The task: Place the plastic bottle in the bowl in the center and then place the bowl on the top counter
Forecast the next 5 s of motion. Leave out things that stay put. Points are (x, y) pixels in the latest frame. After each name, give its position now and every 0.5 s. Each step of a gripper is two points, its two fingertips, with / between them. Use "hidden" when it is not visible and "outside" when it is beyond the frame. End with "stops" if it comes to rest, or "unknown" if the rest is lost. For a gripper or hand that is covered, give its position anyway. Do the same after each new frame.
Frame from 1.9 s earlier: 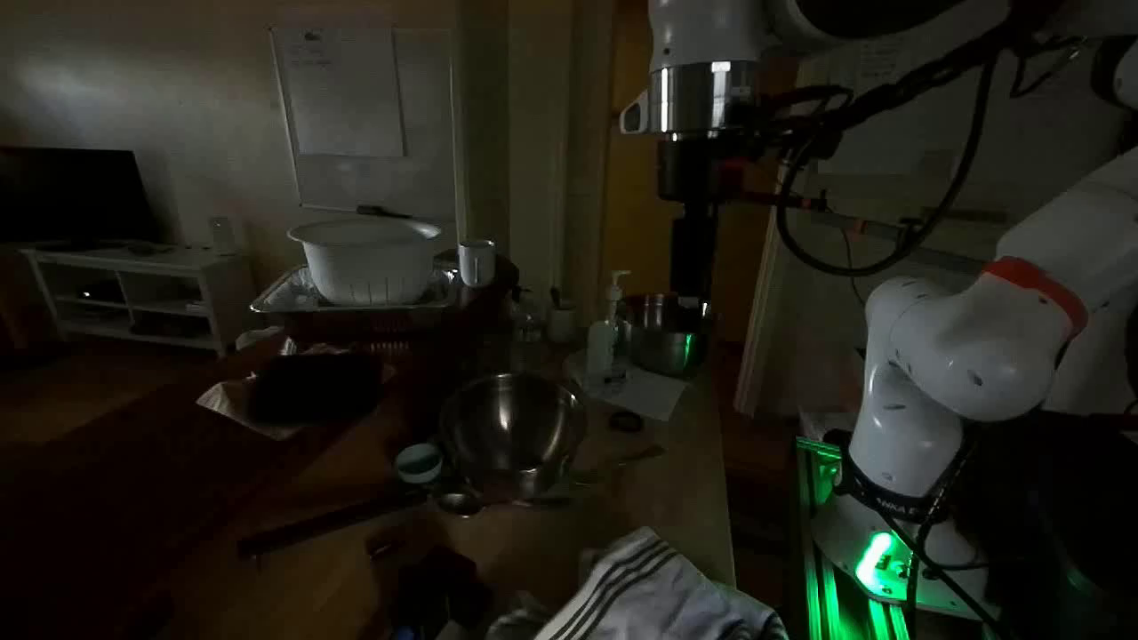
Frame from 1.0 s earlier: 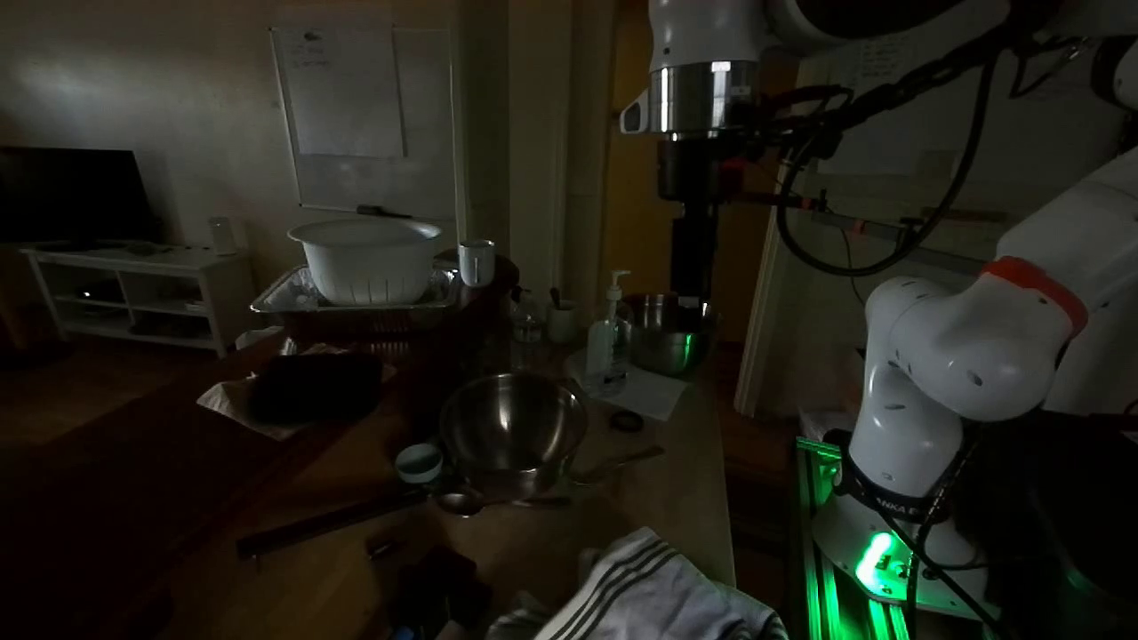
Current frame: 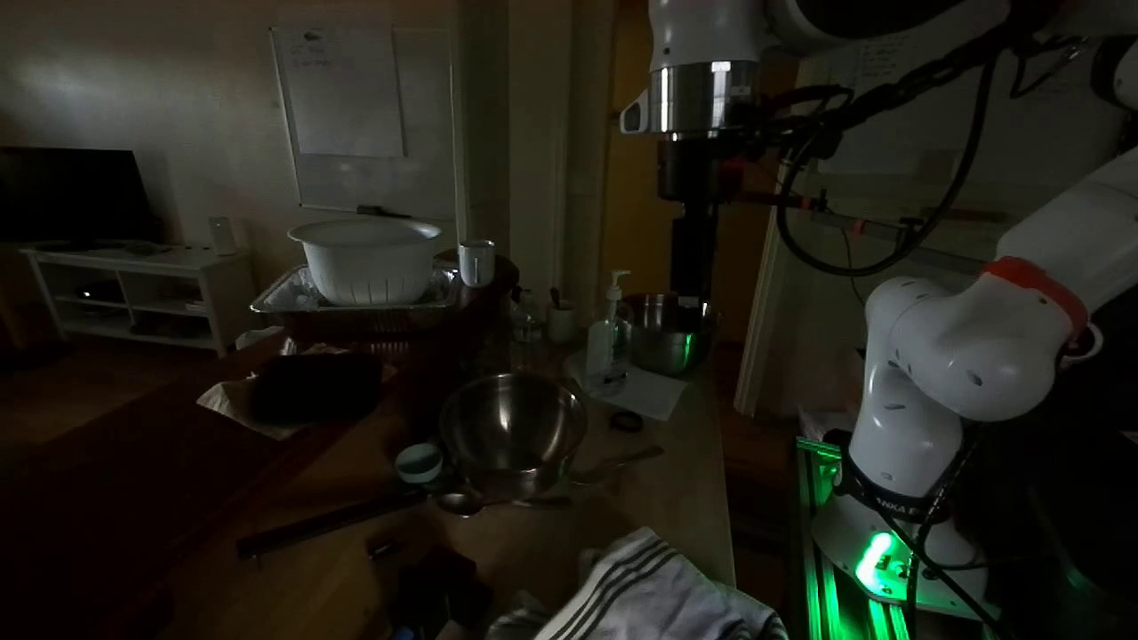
gripper: (696, 299)/(686, 330) (696, 299)/(686, 330) (696, 299)/(686, 330) (696, 299)/(686, 330) (696, 299)/(686, 330) (696, 299)/(686, 330) (688, 292)/(674, 318) (674, 268)/(648, 282) (659, 250)/(624, 255) (640, 256)/(606, 266) (632, 292)/(602, 314)

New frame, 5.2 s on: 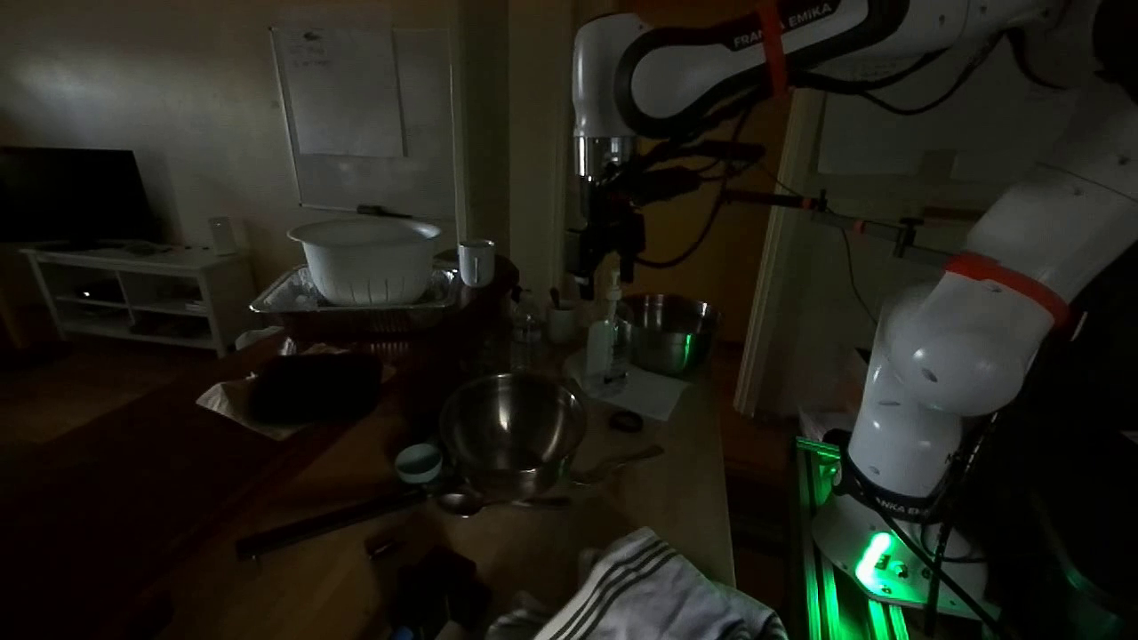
gripper: (625, 282)/(590, 300) (602, 274)/(560, 284) (574, 251)/(537, 256) (581, 237)/(548, 245) (581, 247)/(557, 253) (561, 270)/(533, 276) (544, 268)/(517, 274) (533, 277)/(505, 284) (538, 284)/(512, 290) (540, 293)/(520, 299) (536, 297)/(516, 302)

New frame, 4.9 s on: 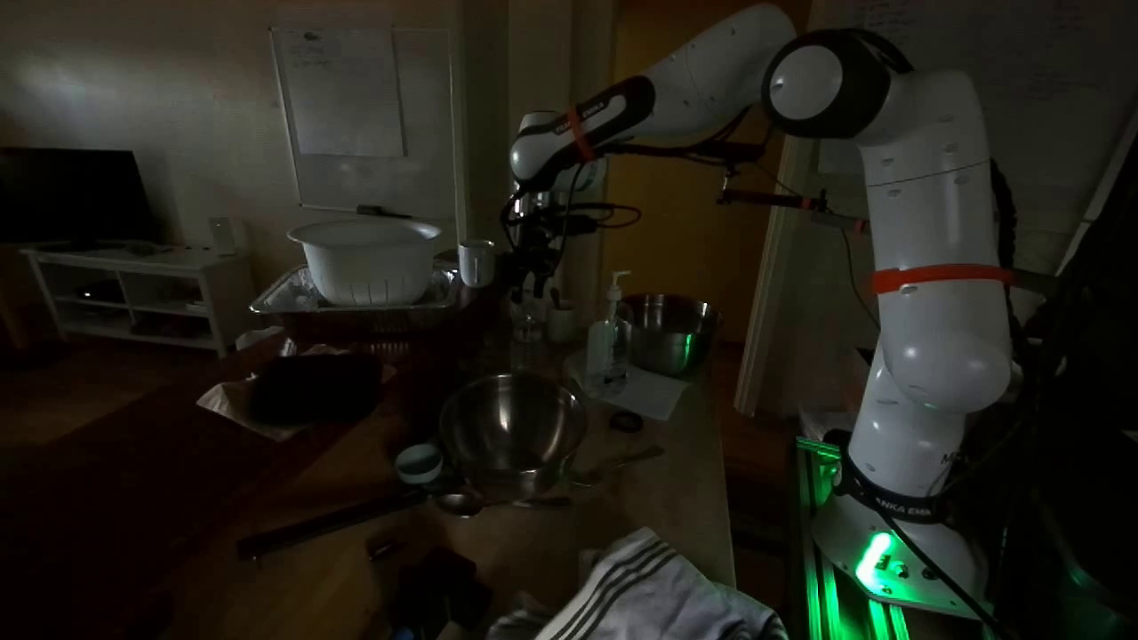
clear plastic water bottle: (528, 327) (528, 327) (528, 327) (529, 326) (548, 306) (564, 300) (528, 331) (527, 384) (539, 418) (532, 422) (525, 427)
gripper: (538, 297)/(519, 302) (532, 296)/(513, 302) (530, 299)/(518, 303) (530, 296)/(521, 299) (552, 258)/(544, 260) (575, 232)/(571, 232) (531, 269)/(528, 272) (525, 323)/(521, 327) (525, 341)/(520, 346) (523, 311)/(509, 320) (551, 272)/(536, 279)

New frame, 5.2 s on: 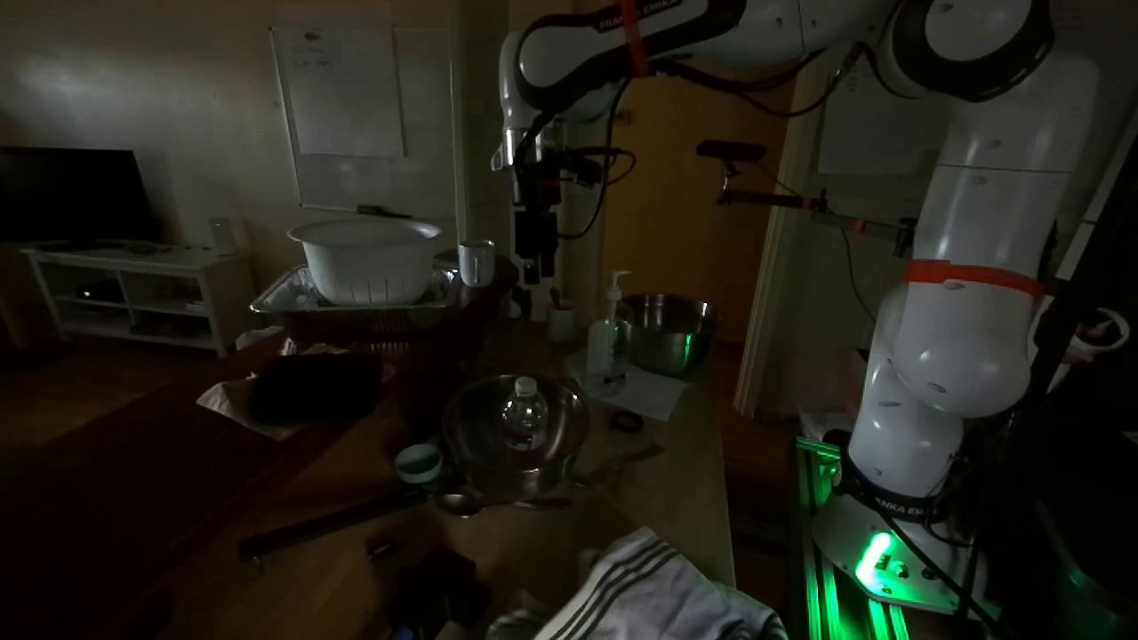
clear plastic water bottle: (523, 428) (523, 428) (523, 428) (523, 428) (523, 428) (517, 432) (508, 438) (509, 427) (521, 397) (480, 357) (430, 315)
steel mixing bowl: (516, 434) (516, 434) (516, 434) (516, 434) (516, 434) (512, 437) (506, 442) (509, 435) (521, 415) (482, 385) (436, 354)
gripper: (549, 277)/(535, 284) (527, 298)/(508, 308) (525, 308)/(504, 320) (523, 338)/(513, 358) (526, 370)/(523, 395) (504, 399)/(503, 417) (499, 396)/(499, 399) (523, 406)/(523, 408) (526, 379)/(526, 380) (514, 336)/(514, 337) (454, 319)/(454, 319)

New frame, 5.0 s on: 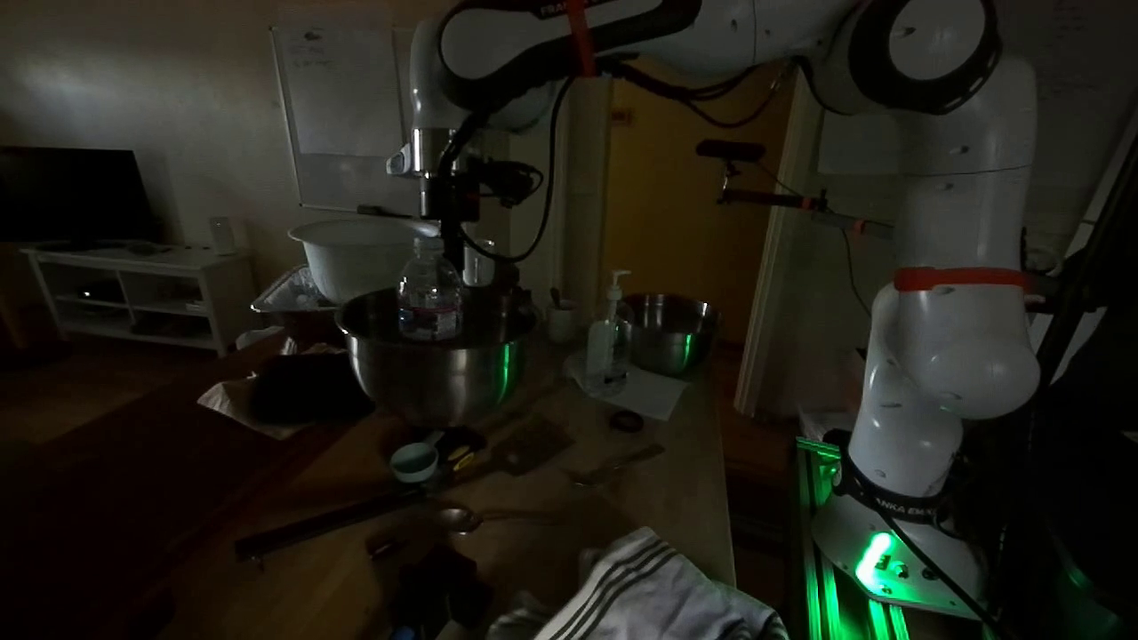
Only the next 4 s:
clear plastic water bottle: (430, 315) (424, 326) (304, 363) (223, 378) (174, 378) (125, 377) (90, 380) stops
steel mixing bowl: (436, 354) (429, 359) (313, 394) (237, 409) (192, 408) (148, 407) (115, 418) stops
gripper: (454, 319)/(454, 319) (454, 321)/(454, 322) (374, 328)/(373, 329) (320, 369)/(318, 371) (306, 372)/(302, 373) (281, 360)/(277, 361) (256, 372)/(246, 374) (269, 331)/(207, 338) (345, 256)/(283, 276)

